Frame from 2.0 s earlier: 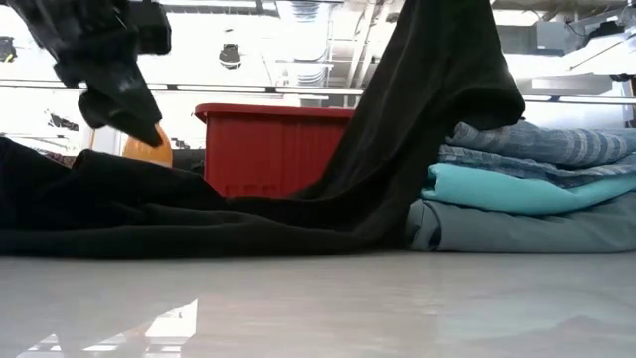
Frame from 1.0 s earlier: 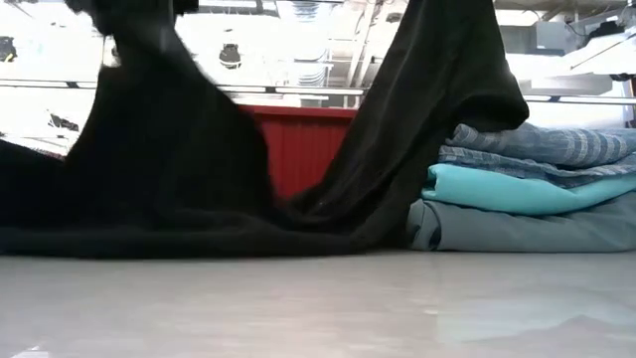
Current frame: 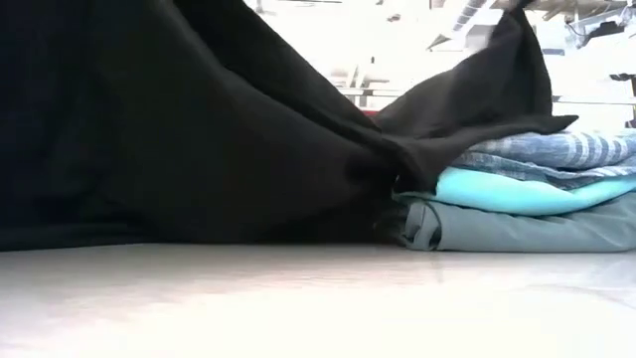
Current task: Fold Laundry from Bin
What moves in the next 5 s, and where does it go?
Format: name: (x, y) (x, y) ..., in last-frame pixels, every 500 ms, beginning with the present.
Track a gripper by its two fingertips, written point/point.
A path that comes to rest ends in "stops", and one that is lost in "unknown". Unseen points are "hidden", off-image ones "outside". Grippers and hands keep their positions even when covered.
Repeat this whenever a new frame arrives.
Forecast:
black t-shirt: (214, 134) (219, 174) (238, 189) (258, 204) (258, 205) (258, 206) (254, 207) (247, 204) (235, 177) (251, 102) (267, 84)
right gripper: (510, 10)/(517, 13) (496, 61)/(504, 64) (482, 69)/(490, 72) (468, 78)/(477, 81) (461, 74)/(470, 77) (453, 71)/(462, 74) (449, 69)/(458, 72) (450, 68)/(459, 71) (463, 50)/(472, 53) outside outside

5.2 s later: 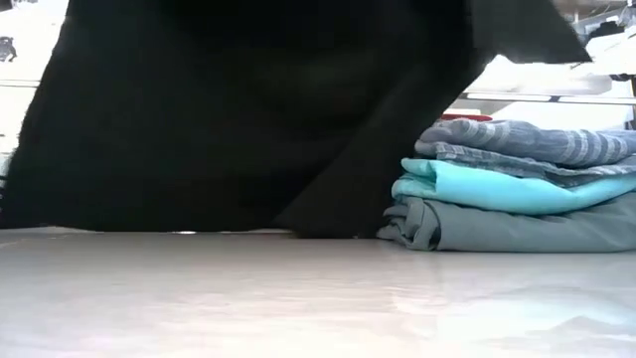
black t-shirt: (263, 89) (282, 86) (291, 86) (288, 78) (289, 72) (291, 89) (293, 106) (305, 161) (318, 230) (322, 220) (338, 244)

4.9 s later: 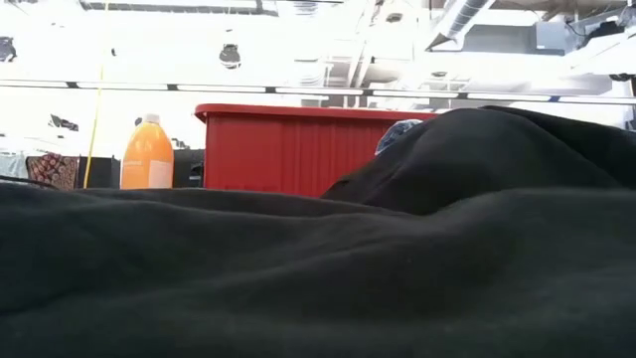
right gripper: outside outside outside outside (579, 129)/(592, 130) (573, 95)/(584, 95) (571, 78)/(580, 78) (570, 78)/(579, 78) (567, 77)/(576, 77) (564, 75)/(573, 75) (559, 74)/(568, 74)

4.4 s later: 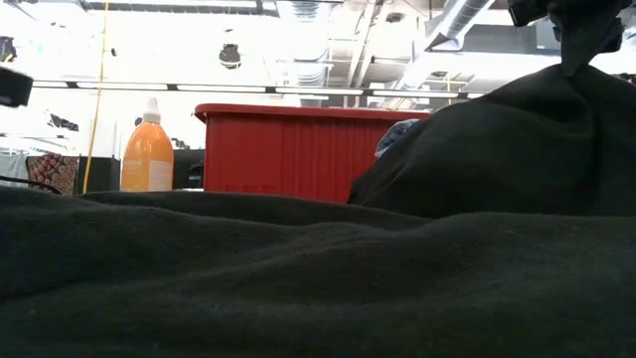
black t-shirt: (348, 239) (348, 239) (348, 239) (340, 228) (331, 218) (322, 190) (318, 153) (318, 135) (318, 129) stops

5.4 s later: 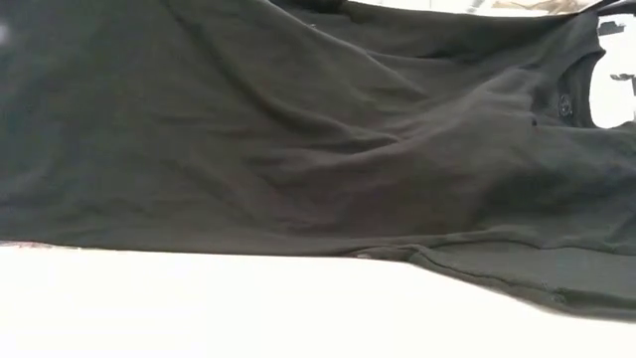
black t-shirt: (318, 124) (333, 109) (344, 101) (338, 99) (345, 94) (361, 83) (383, 68) (378, 51) (396, 30) (374, 20) (308, 70)

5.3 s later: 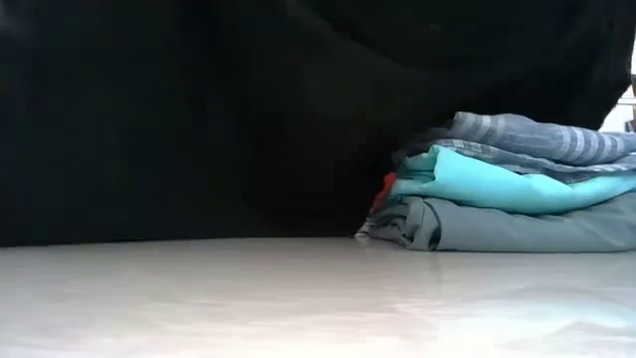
black t-shirt: (268, 99) (255, 108) (257, 117) (261, 142) (265, 171) (272, 202) (291, 235) (303, 239) (304, 239) (311, 242) (316, 245)
right gripper: outside outside (580, 47)/(585, 51) (579, 49)/(584, 53) (576, 52)/(582, 56) (574, 54)/(580, 58) (574, 52)/(580, 56) (574, 52)/(580, 56) (574, 51)/(579, 55) (574, 50)/(580, 54) (595, 69)/(602, 72)

